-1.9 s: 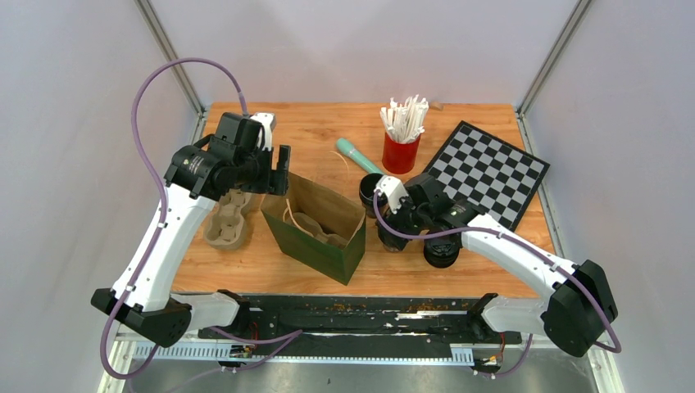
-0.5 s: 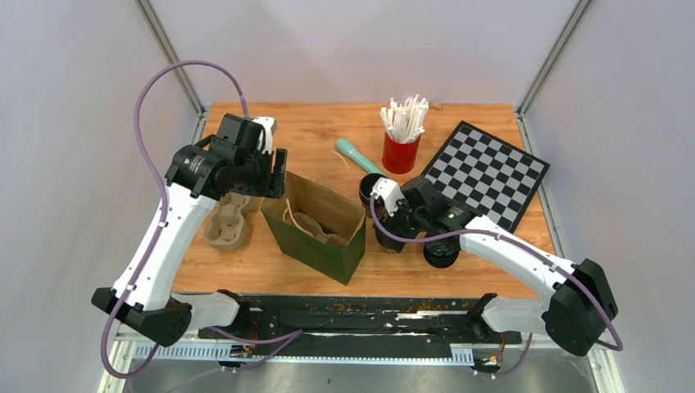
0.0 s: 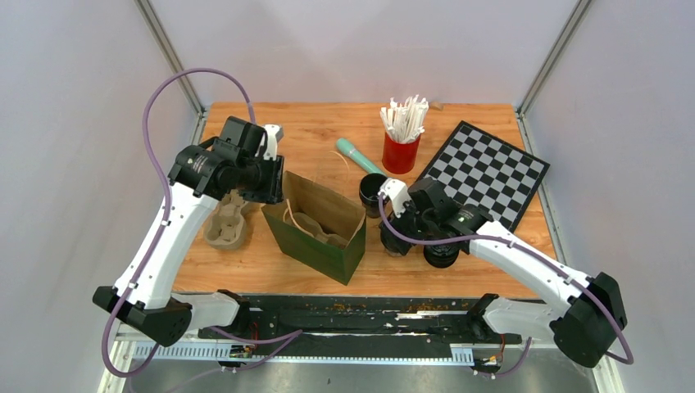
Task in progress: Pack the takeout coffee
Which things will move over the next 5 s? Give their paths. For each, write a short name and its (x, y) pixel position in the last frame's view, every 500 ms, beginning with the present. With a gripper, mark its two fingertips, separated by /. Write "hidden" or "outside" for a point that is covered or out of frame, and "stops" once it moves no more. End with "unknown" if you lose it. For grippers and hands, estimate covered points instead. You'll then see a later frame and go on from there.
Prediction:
green paper bag: (315, 228) (338, 233) (346, 237) (347, 238) (347, 238) (347, 238) (343, 240) (341, 240) stops
black lidded coffee cup: (395, 238) (405, 236) (423, 208) (421, 190) (393, 194) (360, 204) (340, 235) hidden hidden hidden hidden
brown pulp cup carrier: (317, 233) (341, 242) (347, 244) (349, 244) (349, 244) (349, 244) hidden hidden hidden hidden hidden
robot's left gripper: (272, 199)/(282, 200) (296, 206)/(299, 206) (297, 209)/(306, 207) (287, 200)/(303, 199) (292, 195)/(307, 195) (295, 196)/(309, 196) (298, 207)/(308, 208) (294, 202)/(294, 202) (287, 200)/(293, 202) (296, 209)/(304, 211) (302, 206)/(302, 206)
robot's right gripper: (390, 243)/(405, 223) (399, 241)/(417, 222) (413, 215)/(437, 197) (420, 189)/(447, 169) (380, 208)/(400, 186) (355, 213)/(374, 186) (338, 249)/(351, 216) (327, 252)/(337, 218) (322, 246)/(331, 212) (327, 260)/(335, 225) (331, 254)/(340, 221)

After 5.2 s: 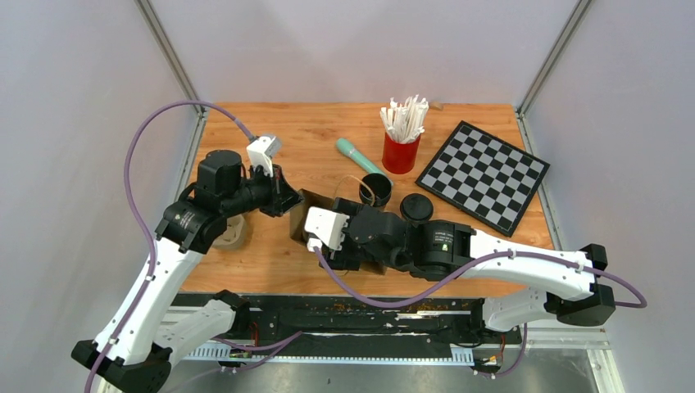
robot's left gripper: (303, 198)/(303, 198) (293, 206)/(301, 208) (273, 231)/(290, 235) (281, 233)/(288, 234) (290, 238)/(290, 238) (294, 239)/(294, 239) stops
robot's right gripper: (333, 247)/(341, 213) (336, 256)/(341, 223) (337, 262)/(341, 229) (337, 264)/(341, 231) (329, 261)/(329, 230) (326, 252)/(325, 222) (330, 261)/(325, 232) (327, 261)/(320, 232) (324, 254)/(319, 226) (330, 253)/(326, 225) (329, 252)/(326, 223)

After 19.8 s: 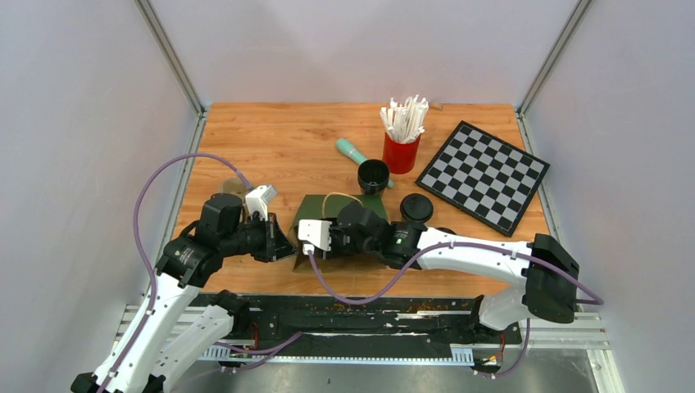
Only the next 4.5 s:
robot's right gripper: (323, 243)/(324, 231) (327, 251)/(328, 236) (332, 255)/(335, 230) (339, 247)/(345, 216) (358, 189)/(382, 163) (404, 171)/(437, 159) (403, 202)/(429, 189) (402, 210)/(426, 198) stops

